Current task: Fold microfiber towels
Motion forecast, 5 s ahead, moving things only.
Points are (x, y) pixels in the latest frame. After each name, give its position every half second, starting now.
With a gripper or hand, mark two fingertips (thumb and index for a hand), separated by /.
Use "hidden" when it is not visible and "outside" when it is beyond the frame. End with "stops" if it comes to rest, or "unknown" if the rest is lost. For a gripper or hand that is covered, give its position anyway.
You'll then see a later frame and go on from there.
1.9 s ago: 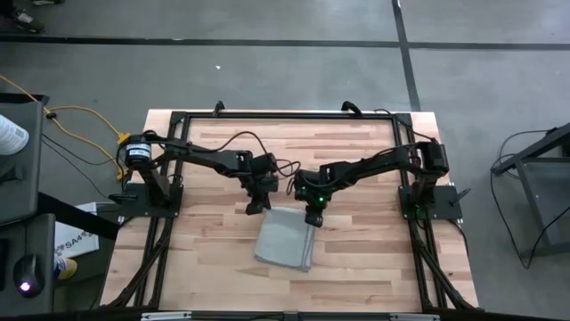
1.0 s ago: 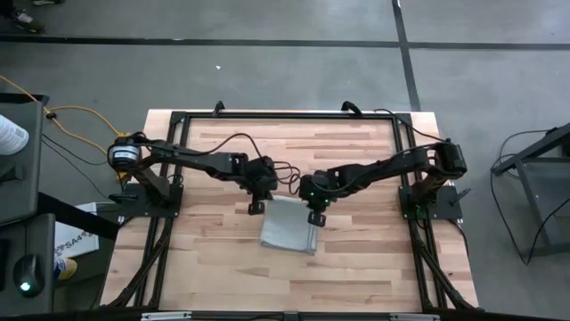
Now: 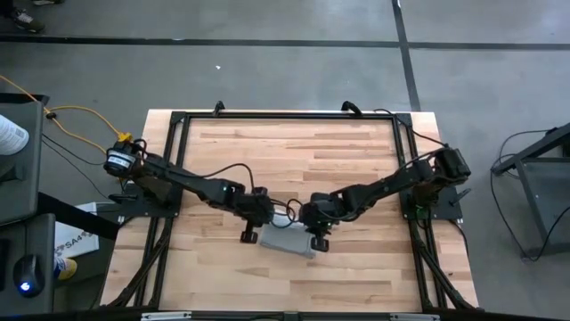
light gray microfiber towel: (289, 235) (288, 236) (288, 237) (287, 243) (286, 249) stops
robot's left gripper: (268, 222)/(268, 222) (265, 227)/(265, 227) (265, 224)/(265, 224) (264, 233)/(264, 233) (262, 240)/(262, 240) (262, 243)/(262, 245) (264, 241)/(263, 247) (266, 240)/(264, 246) (267, 235)/(265, 241) (266, 241)/(263, 246) (264, 244)/(262, 249)
robot's right gripper: (306, 230)/(306, 230) (305, 240)/(305, 240) (302, 247)/(302, 246) (300, 257)/(300, 256) (299, 261)/(299, 261) (300, 267)/(300, 265) (301, 272)/(301, 266) (302, 275)/(301, 266) (300, 271)/(300, 263) stops

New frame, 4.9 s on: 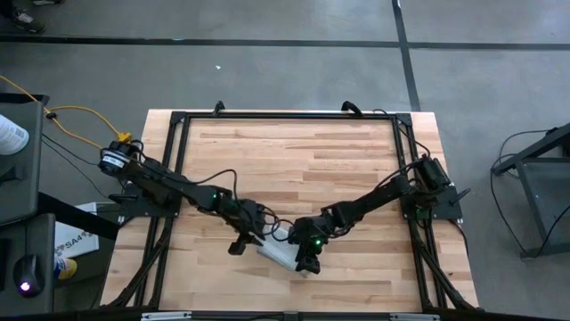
robot's left gripper: (265, 241)/(263, 246) (265, 249)/(262, 253) (268, 241)/(265, 246) (259, 213)/(258, 218) (241, 203)/(240, 209) (229, 198)/(228, 204) (227, 198)/(226, 203) (226, 198)/(225, 203) (226, 200)/(225, 205) (224, 201)/(223, 206) (223, 205)/(220, 211)
robot's right gripper: (296, 271)/(296, 262) (297, 271)/(297, 269) (297, 273)/(297, 272) (298, 235)/(298, 233) (316, 222)/(316, 221) (326, 218)/(326, 217) (335, 216)/(334, 215) (340, 215)/(340, 214) stops

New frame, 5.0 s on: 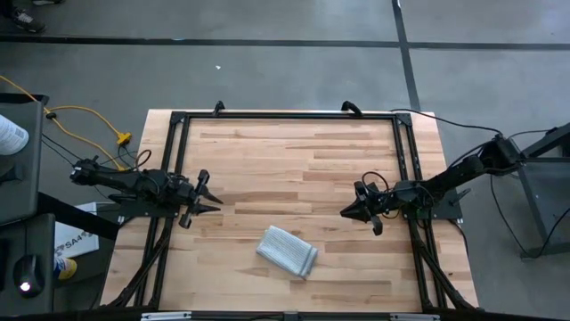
robot's right gripper: (341, 215)/(340, 214) (341, 215)/(340, 214) (341, 214)/(340, 213) (343, 213)/(343, 211) (349, 213)/(348, 212) (352, 213)/(352, 212) (360, 212)/(359, 211) (363, 212)/(363, 211) (366, 212)/(365, 211) (364, 211)/(363, 210) (360, 209)/(359, 208)

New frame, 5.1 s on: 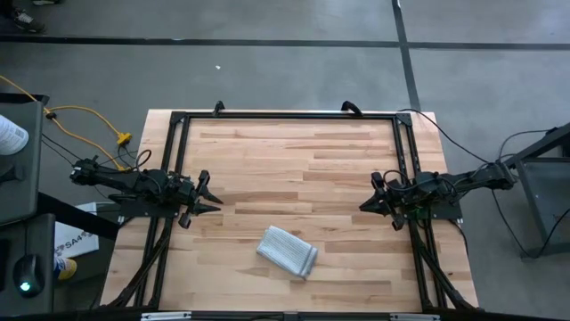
human hand: outside outside outside (1, 301)/(4, 278) (5, 287)/(12, 263) (9, 284)/(16, 264) stops

